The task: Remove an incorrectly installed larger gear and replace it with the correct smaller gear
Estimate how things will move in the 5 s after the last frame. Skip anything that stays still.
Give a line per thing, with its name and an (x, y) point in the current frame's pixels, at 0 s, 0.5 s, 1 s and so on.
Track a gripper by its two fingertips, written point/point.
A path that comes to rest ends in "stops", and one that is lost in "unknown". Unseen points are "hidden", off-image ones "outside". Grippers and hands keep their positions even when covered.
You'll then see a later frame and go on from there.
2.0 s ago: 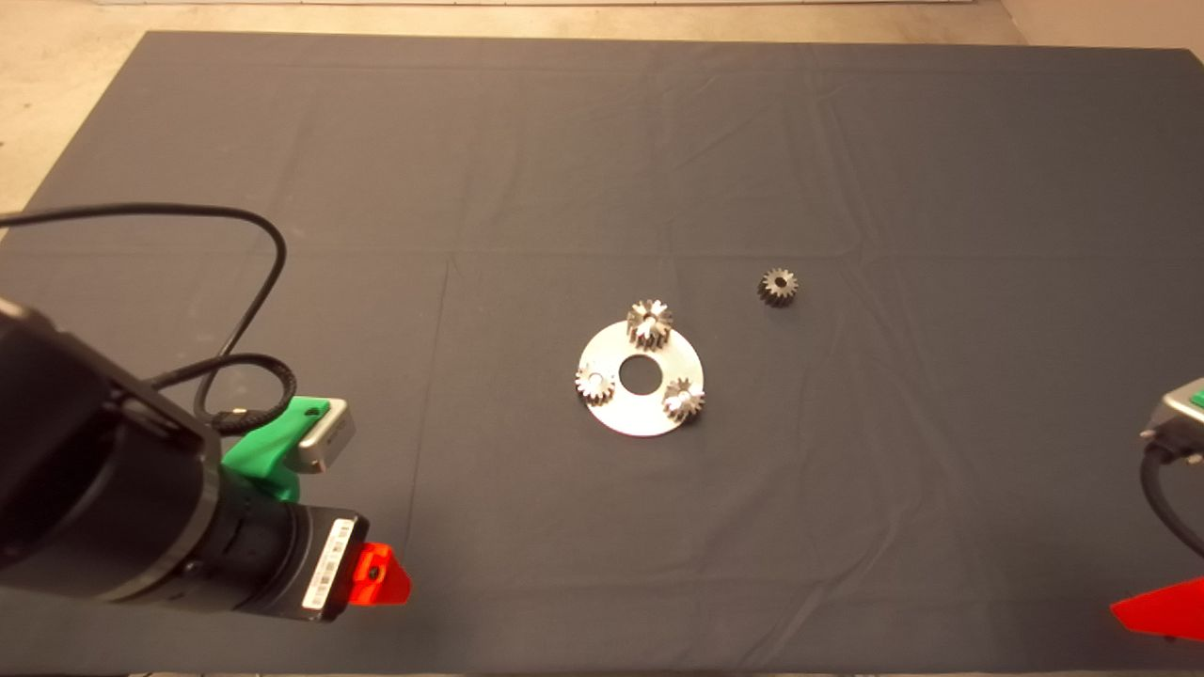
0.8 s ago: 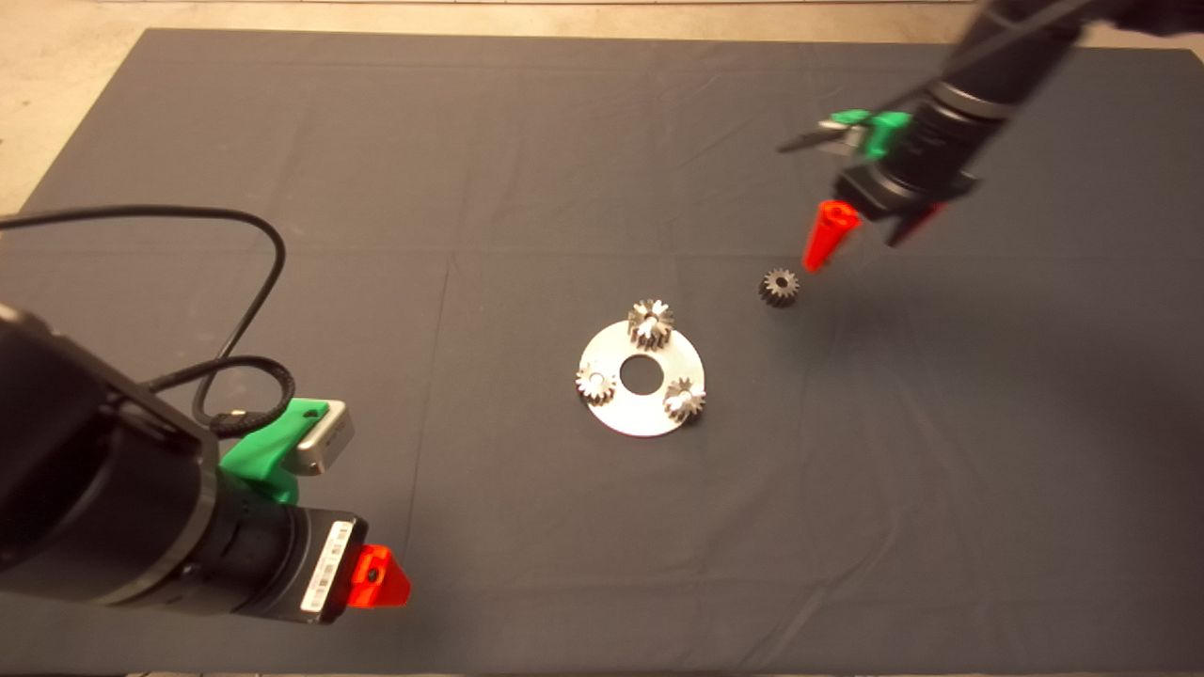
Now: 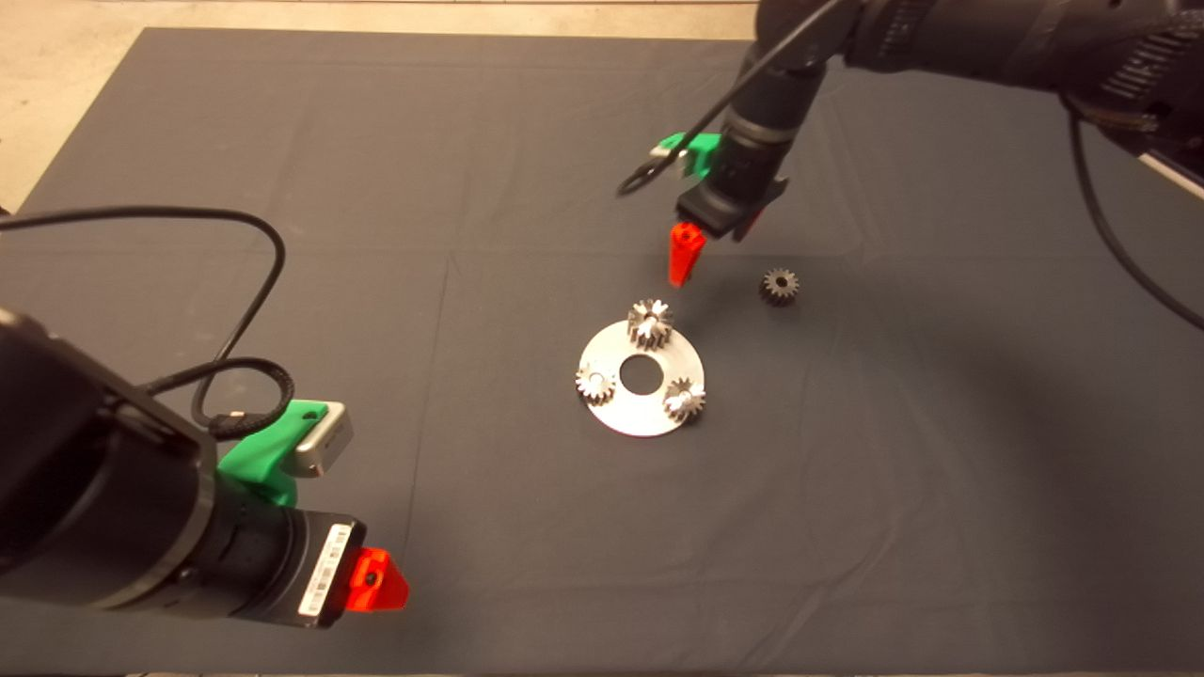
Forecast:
robot's right gripper: (688, 273)/(742, 240) (637, 339)/(678, 274) (642, 345)/(689, 284) (630, 343)/(689, 293) (627, 343)/(689, 297) (625, 347)/(686, 303) (623, 329)/(684, 292) (621, 339)/(675, 307) (625, 346)/(672, 318) stops

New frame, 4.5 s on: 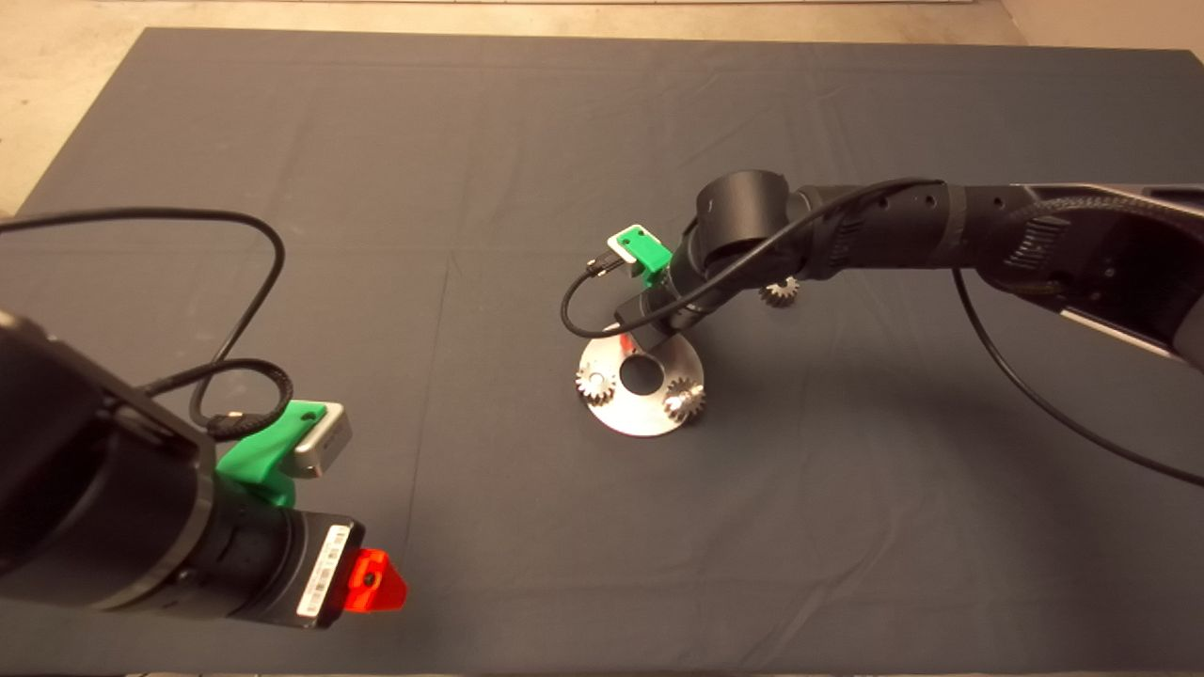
robot's right gripper: (628, 344)/(668, 319) (632, 341)/(665, 321) (634, 340)/(664, 322) (636, 339)/(665, 321) (636, 325)/(666, 307) (636, 280)/(667, 261) (699, 279)/(730, 262) (726, 325)/(756, 306) (742, 362)/(772, 343) (756, 377)/(786, 358) (756, 389)/(785, 371)

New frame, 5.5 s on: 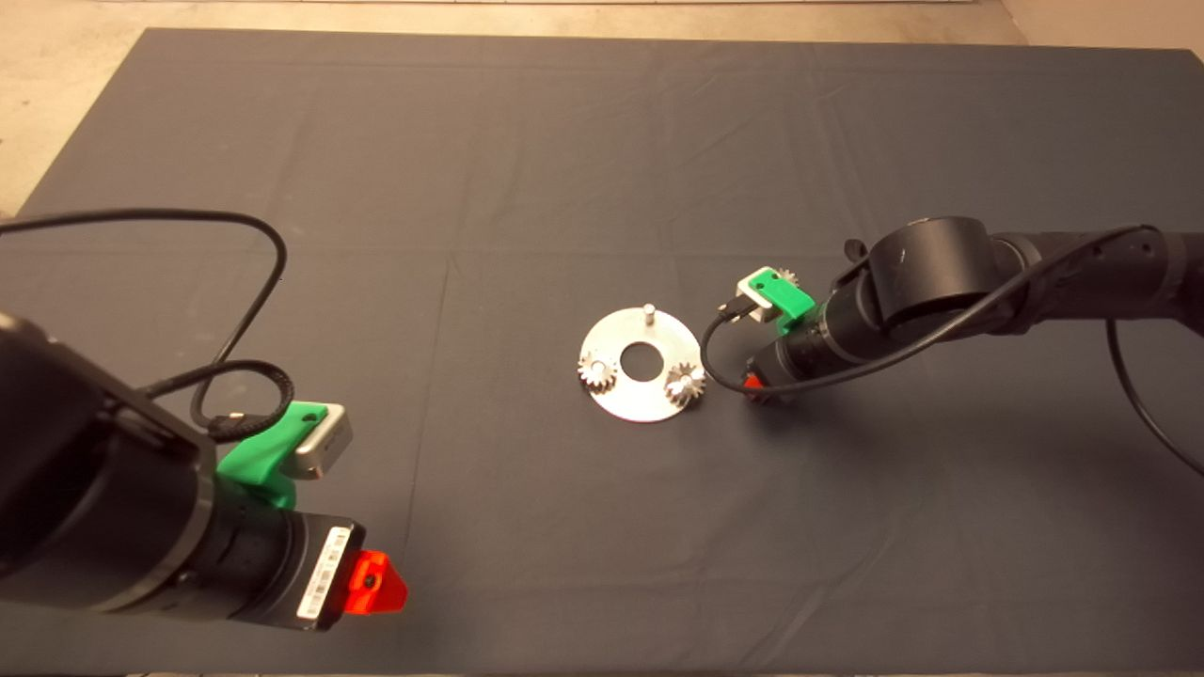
robot's right gripper: (753, 389)/(788, 366) (762, 361)/(804, 336) (791, 296)/(848, 274) (798, 287)/(859, 268) (778, 302)/(840, 282) (772, 299)/(836, 279) (763, 298)/(826, 279) (763, 297)/(825, 278) (757, 304)/(818, 288) stops

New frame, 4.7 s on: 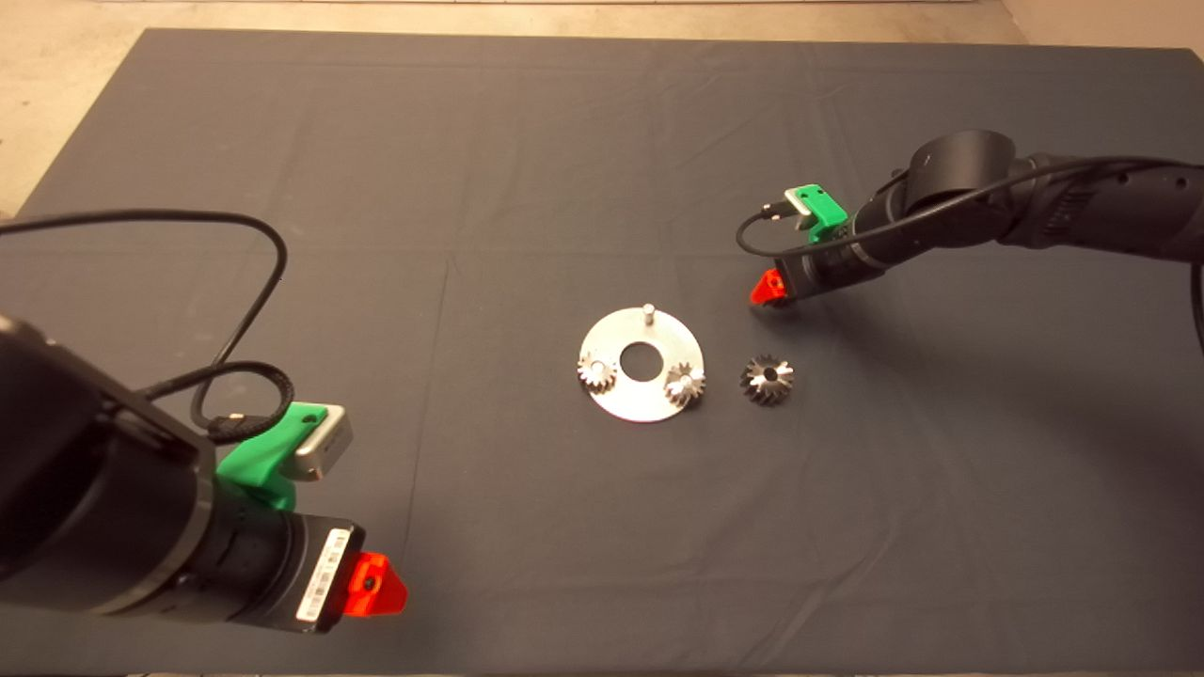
small dark steel gear: (779, 286) (779, 286) (779, 286) (779, 286) (779, 286) (777, 286) (777, 286) (774, 285) (754, 271) (723, 268) (680, 279)
robot's right gripper: (759, 300)/(819, 285) (763, 298)/(816, 285) (767, 297)/(813, 285) (769, 296)/(811, 285) (769, 292)/(804, 284) (767, 299)/(795, 292) (768, 297)/(792, 290) (768, 297)/(791, 289) (766, 284)/(789, 276) (717, 281)/(738, 271) (682, 288)/(704, 277)

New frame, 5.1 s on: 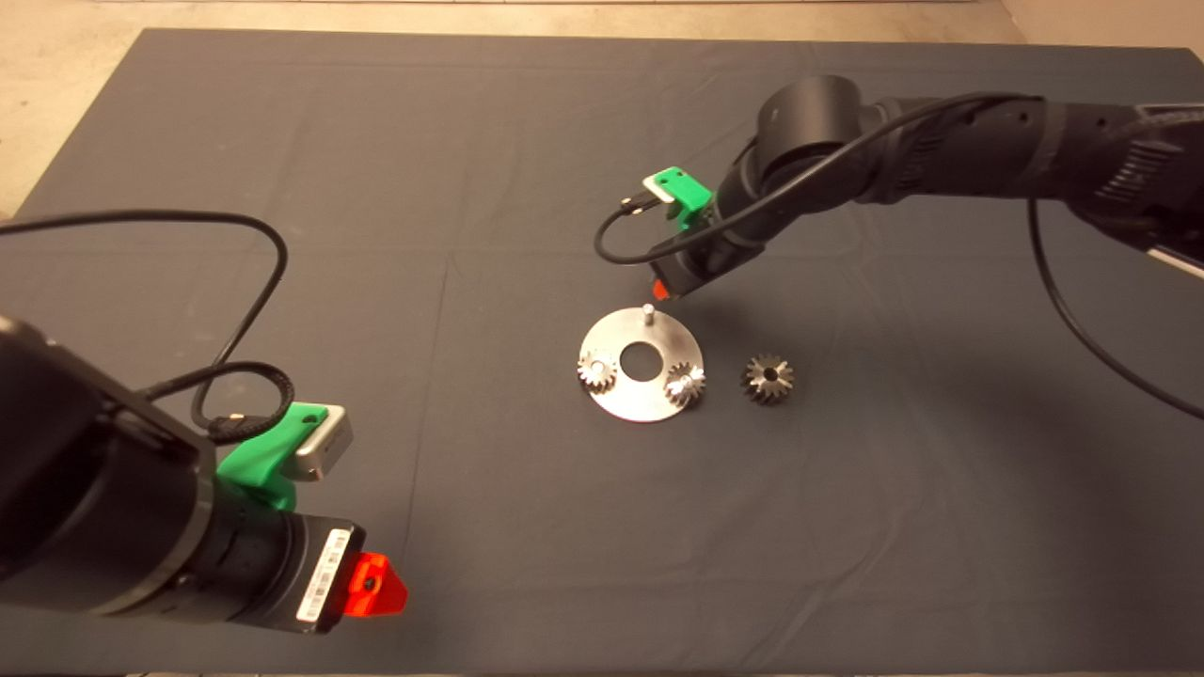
robot's right gripper: (667, 292)/(689, 281) (648, 291)/(670, 279) (651, 294)/(673, 282) (658, 297)/(681, 285) (655, 303)/(678, 290) (647, 313)/(670, 300) stops

